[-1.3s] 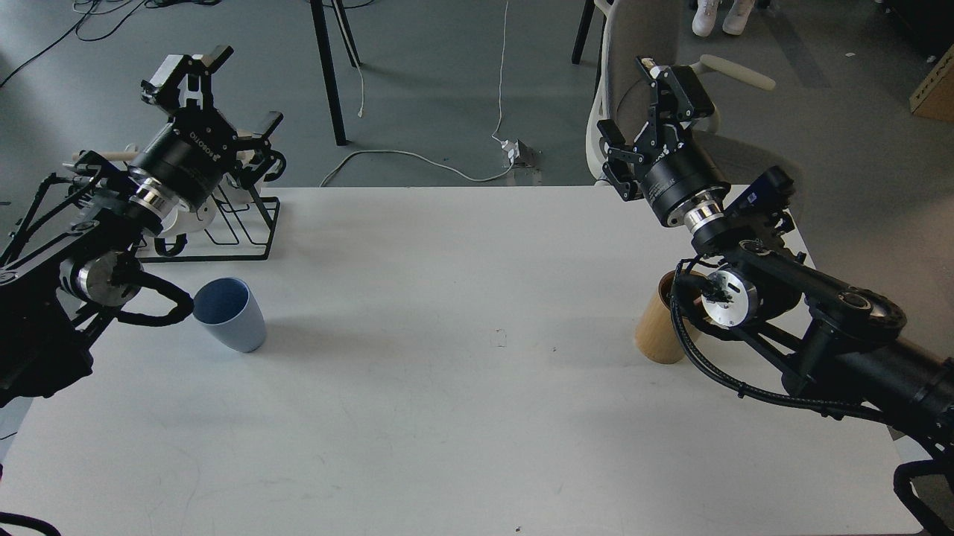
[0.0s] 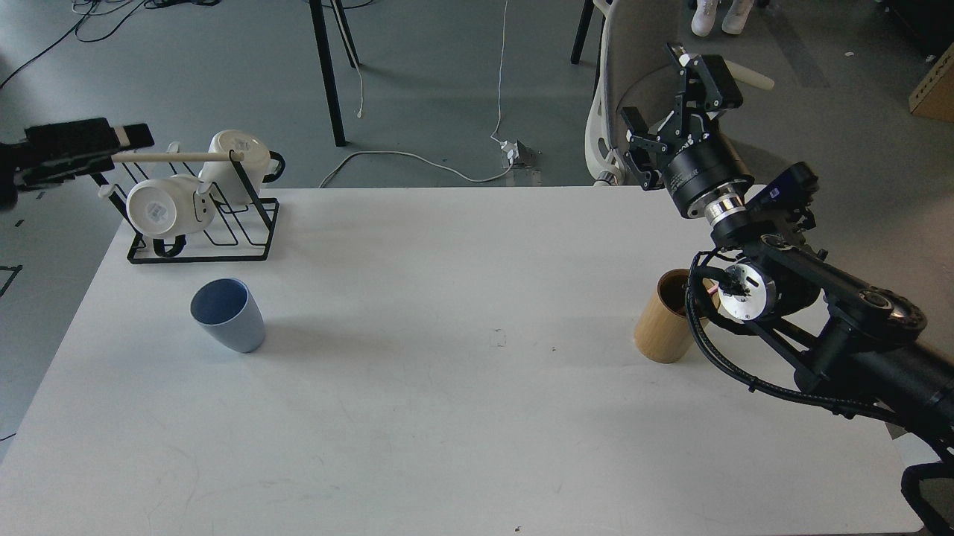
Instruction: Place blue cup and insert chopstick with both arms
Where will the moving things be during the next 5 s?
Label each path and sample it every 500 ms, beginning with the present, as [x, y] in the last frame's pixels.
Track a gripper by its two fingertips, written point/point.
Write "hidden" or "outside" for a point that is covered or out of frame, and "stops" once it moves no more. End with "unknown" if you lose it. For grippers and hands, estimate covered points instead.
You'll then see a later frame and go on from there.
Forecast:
blue cup: [230, 314] [230, 314] [230, 314] [230, 314] [247, 303] [353, 286] [450, 286] [454, 310] [458, 323] stops
robot's left gripper: [147, 170]/[103, 186] [173, 279]/[123, 279] [196, 289]/[152, 287] [208, 303]/[193, 302] [206, 293]/[206, 293] [339, 238]/[338, 238] [432, 257]/[431, 257] [447, 286]/[438, 276] [447, 240]/[416, 217] [365, 100]/[363, 141] [325, 62]/[354, 115]
robot's right gripper: [671, 46]/[631, 104] [677, 73]/[640, 128] [685, 86]/[649, 140] [688, 90]/[653, 144] [691, 98]/[656, 151] [751, 58]/[706, 113] [831, 44]/[774, 96] [833, 60]/[777, 111] [812, 67]/[764, 120] [832, 127]/[861, 149] [751, 236]/[776, 247]

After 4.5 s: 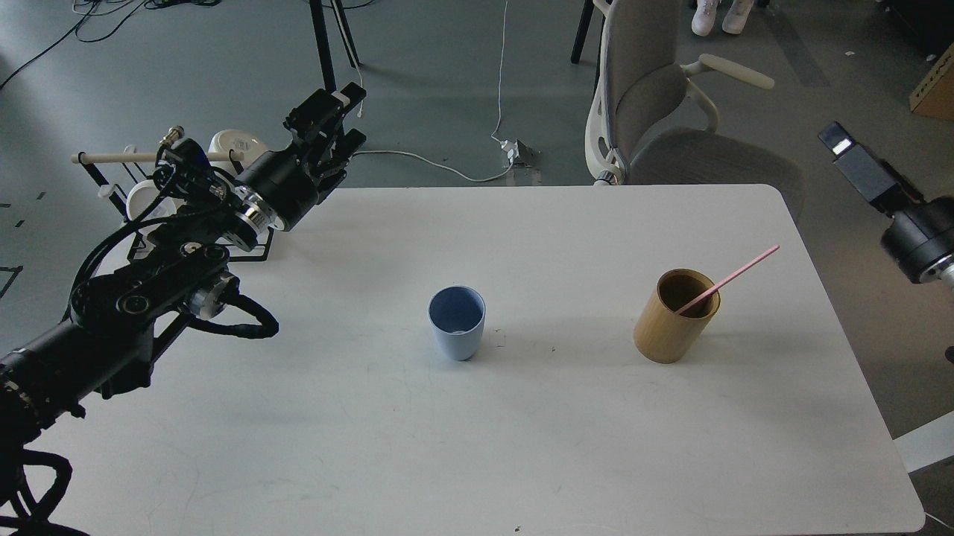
pink chopstick: [718, 286] [718, 286] [718, 286] [729, 265] [770, 178] [650, 150] [575, 202] [500, 254] [471, 286] stops
robot's left gripper: [358, 93]/[361, 137] [324, 61]/[353, 115] [324, 67]/[354, 121] [323, 79]/[352, 131] [316, 93]/[344, 144] [302, 125]/[327, 173] [302, 127]/[327, 176] [302, 132]/[327, 180] [301, 133]/[326, 181] [306, 123]/[332, 172] [320, 74]/[353, 128]
robot's right gripper: [830, 137]/[861, 156] [748, 240]/[772, 250] [749, 251]/[755, 254] [754, 232]/[754, 232] [854, 128]/[854, 128] [631, 122]/[631, 122] [500, 169]/[500, 169] [475, 190]/[477, 188] [454, 213]/[482, 195] [559, 63]/[580, 88] [681, 46]/[642, 107]

